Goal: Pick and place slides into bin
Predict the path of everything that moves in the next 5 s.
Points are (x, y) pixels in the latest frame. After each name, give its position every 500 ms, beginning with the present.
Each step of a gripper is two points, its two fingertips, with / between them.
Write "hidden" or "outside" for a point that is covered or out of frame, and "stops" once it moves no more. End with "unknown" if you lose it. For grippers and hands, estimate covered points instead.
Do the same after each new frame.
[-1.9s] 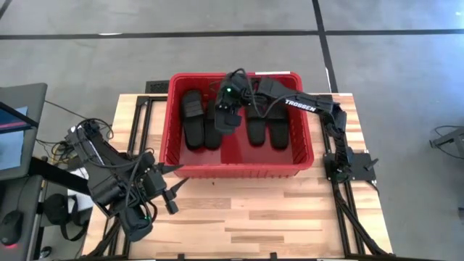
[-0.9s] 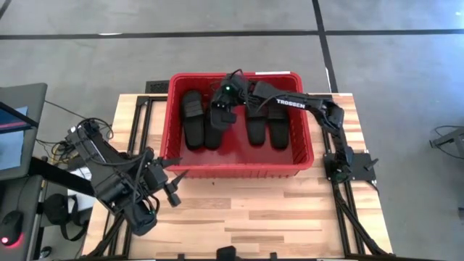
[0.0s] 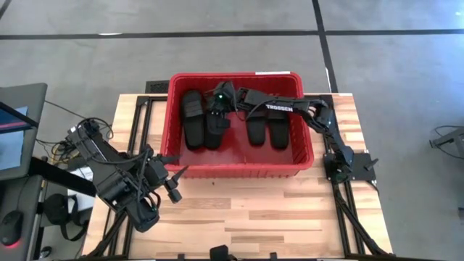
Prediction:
robot's left gripper: (183, 155)/(190, 164) (183, 156)/(190, 165) (183, 156)/(190, 165) (183, 156)/(190, 166) (183, 156)/(189, 165) (183, 153)/(189, 163) (181, 147)/(188, 157) (170, 123)/(180, 133) (170, 120)/(180, 130) (168, 115)/(177, 125) (173, 106)/(179, 120)
robot's right gripper: (214, 105)/(214, 105) (211, 105)/(211, 104) (211, 113)/(211, 106) (211, 116)/(211, 105) (207, 112)/(207, 100) (208, 105)/(208, 92) (212, 100)/(214, 86) (230, 89)/(234, 72) (251, 90)/(255, 72) (266, 96)/(268, 77) (295, 90)/(296, 68)

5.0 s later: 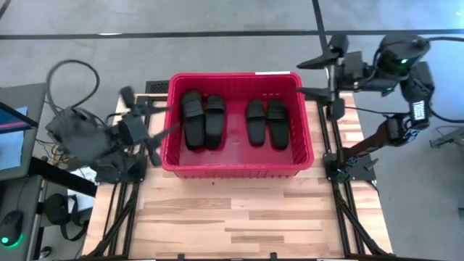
robot's left gripper: (173, 106)/(179, 120) (179, 89)/(181, 107) (144, 57)/(148, 74) (132, 72)/(135, 87) (120, 77)/(125, 90) (116, 88)/(121, 99) (121, 101)/(124, 111) (134, 114)/(136, 123) (145, 122)/(145, 132) (152, 122)/(152, 130) (158, 126)/(158, 131)
robot's right gripper: (295, 90)/(296, 68) (313, 90)/(312, 68) (335, 76)/(338, 54) (329, 84)/(330, 64) (336, 93)/(338, 75) (343, 106)/(345, 89) (335, 114)/(336, 100) (331, 128)/(330, 115) (326, 132)/(324, 119) (325, 132)/(324, 118) (326, 128)/(323, 118)

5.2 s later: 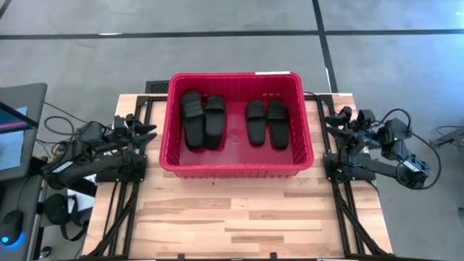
robot's left gripper: (158, 126)/(159, 132) (159, 137)/(158, 146) (168, 143)/(165, 152) (164, 148)/(161, 159) (163, 153)/(159, 164) (167, 157)/(163, 166) (145, 148)/(143, 160) (133, 144)/(130, 156) (151, 122)/(150, 132) (163, 129)/(163, 138) (165, 135)/(165, 144)
robot's right gripper: (326, 128)/(323, 118) (323, 141)/(319, 126) (317, 148)/(313, 133) (322, 157)/(317, 141) (320, 157)/(315, 141) (319, 157)/(313, 142) (319, 157)/(313, 142) (319, 157)/(313, 142) (319, 157)/(313, 142) (318, 152)/(313, 138) (319, 152)/(314, 138)

